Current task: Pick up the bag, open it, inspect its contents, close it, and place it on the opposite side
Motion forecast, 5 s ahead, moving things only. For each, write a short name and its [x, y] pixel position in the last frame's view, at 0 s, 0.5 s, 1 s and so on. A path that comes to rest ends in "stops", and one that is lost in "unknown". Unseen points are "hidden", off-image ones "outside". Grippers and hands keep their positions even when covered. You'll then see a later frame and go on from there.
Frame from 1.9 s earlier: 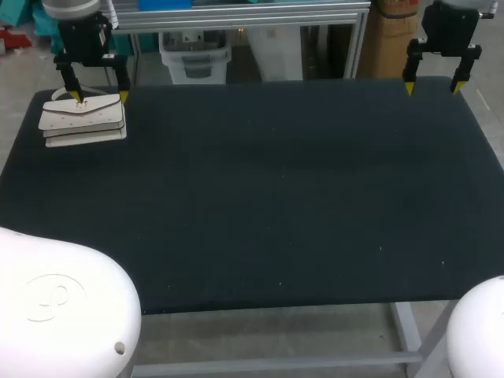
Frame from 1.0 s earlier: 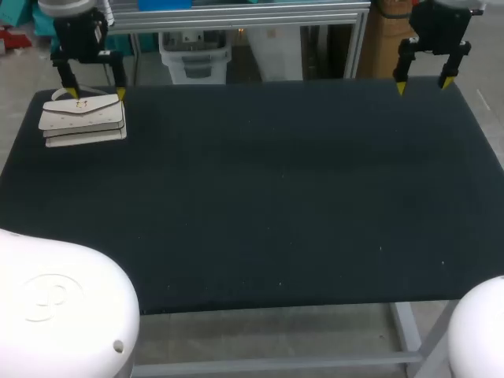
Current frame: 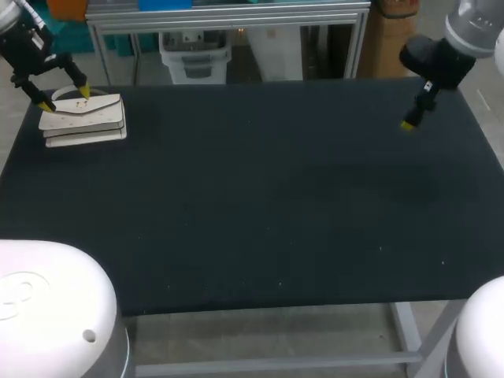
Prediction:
white handbag: [83, 118] [83, 118] [83, 118] [83, 118] [83, 118] [83, 118] [86, 119] [100, 123] [119, 128] [143, 137] [167, 143]
robot's left gripper: [67, 99] [58, 101] [44, 110] [42, 113] [37, 118] [39, 114] [47, 117] [56, 120] [78, 119] [104, 123] [130, 122]
robot's right gripper: [415, 109] [403, 120] [388, 134] [364, 143] [352, 148] stops

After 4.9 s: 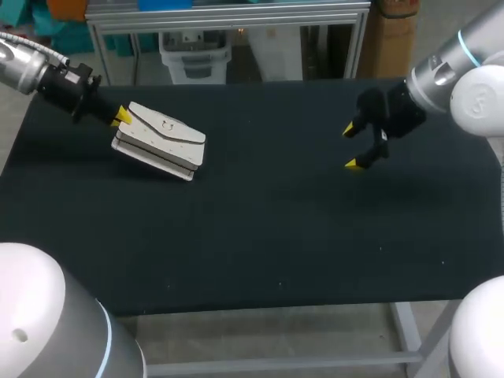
white handbag: [160, 141] [194, 152] [211, 156] [215, 157] [230, 163] [246, 169] [253, 170] stops
robot's left gripper: [123, 120] [155, 135] [175, 146] [175, 148] [193, 161] [208, 164] [211, 173] [216, 170] [206, 164] [185, 150] [177, 128]
robot's right gripper: [351, 147] [351, 147] [351, 147] [351, 147] [351, 147] [351, 147] [351, 147] [351, 147] [351, 147] [347, 143] [331, 151]

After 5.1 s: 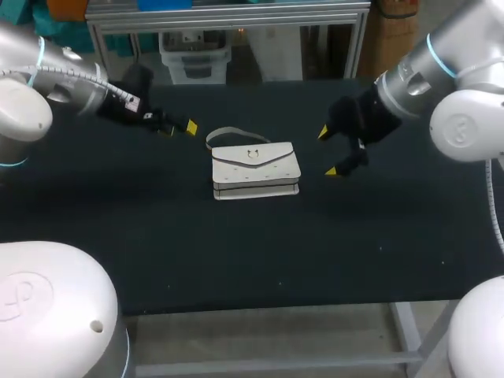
robot's left gripper: [178, 128] [178, 126] [186, 120] [188, 121] [188, 117] [193, 124] [195, 130] [197, 134] [200, 135] [207, 143] [207, 145]
robot's right gripper: [328, 152] [323, 155] [301, 163] [297, 174] [292, 176] [288, 173] [283, 170] [281, 171] [280, 175] [280, 178] [279, 179]

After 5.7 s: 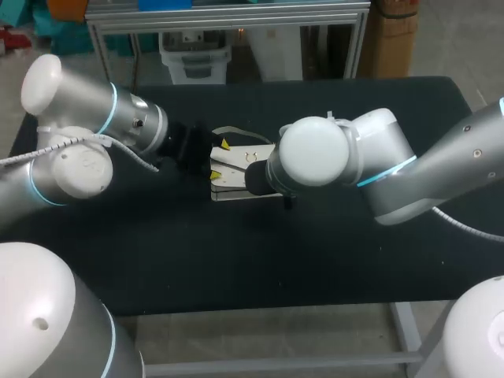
robot's left gripper: [220, 159] [227, 160] [233, 161] [233, 158] [240, 162] [236, 141] [225, 131] [227, 138] [236, 144] [236, 141] [234, 130]

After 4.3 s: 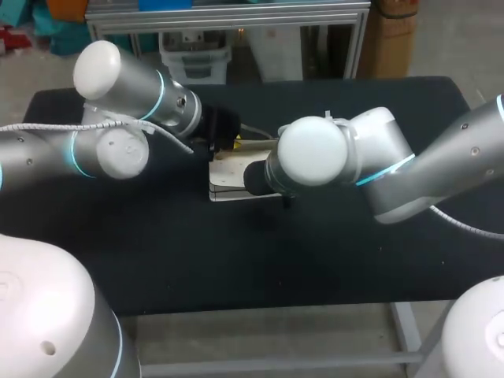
white handbag: [252, 167] [251, 165] [249, 158] [246, 150] [246, 141] [246, 142] [246, 144] [250, 144] [251, 143] [247, 142] [247, 141]
robot's left gripper: [236, 141] [235, 136] [232, 121] [234, 112] [232, 102] [230, 95] [228, 103] [232, 100] [231, 100] [229, 97] [227, 98]
robot's right gripper: [278, 179] [278, 179] [277, 179] [274, 174] [283, 152] [287, 137] [282, 126] [275, 124] [271, 122] [268, 131] [266, 134]

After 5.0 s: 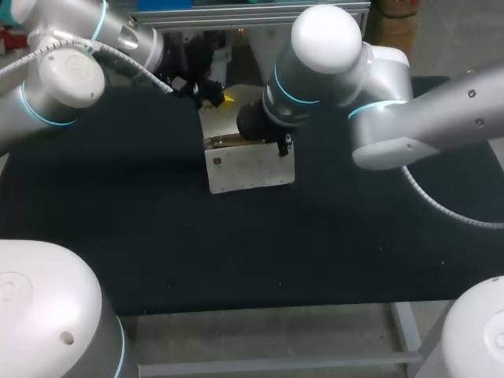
white handbag: [247, 141] [248, 144] [250, 146] [250, 147] [250, 149] [250, 152] stops
robot's left gripper: [227, 98] [227, 104] [231, 107] stops
robot's right gripper: [266, 134] [269, 143] [272, 146] [271, 143] [271, 142] [272, 145] [272, 146] [272, 145] stops

